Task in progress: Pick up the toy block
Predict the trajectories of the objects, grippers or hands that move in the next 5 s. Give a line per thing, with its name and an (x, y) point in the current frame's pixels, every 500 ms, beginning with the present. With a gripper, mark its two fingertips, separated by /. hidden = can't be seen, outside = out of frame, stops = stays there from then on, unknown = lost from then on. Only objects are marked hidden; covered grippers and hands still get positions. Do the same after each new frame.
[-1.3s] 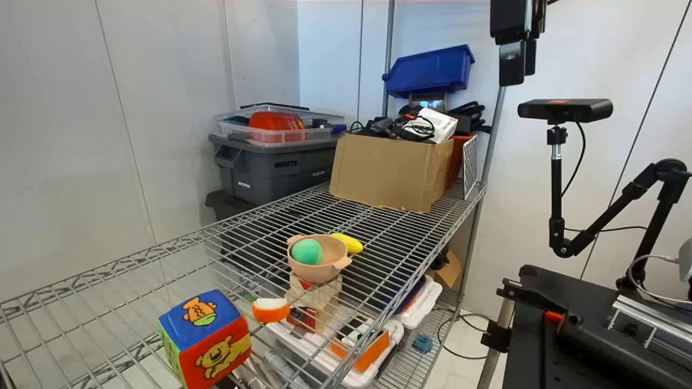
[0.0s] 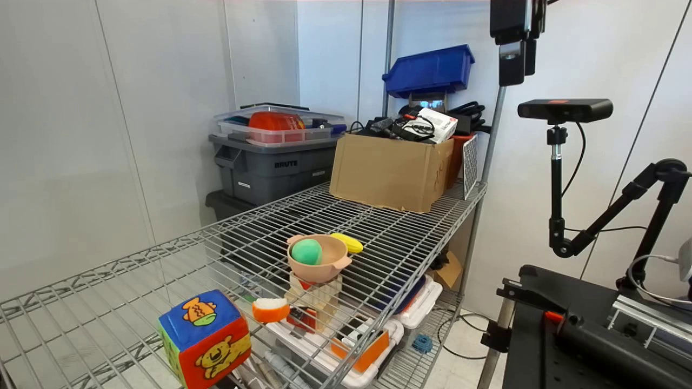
colorful soft toy block: (204, 339) (204, 339) (204, 339) (204, 339) (204, 339) (205, 336) (207, 341) (211, 362) stops
gripper: (524, 74)/(512, 84) (524, 74)/(512, 84) (519, 84)/(506, 95) (435, 131)/(399, 144) (315, 213)/(252, 233) (250, 270)/(181, 292) (234, 309)/(168, 332) (215, 338)/(174, 355) (185, 319)/(183, 320) (207, 303)/(178, 313) unknown

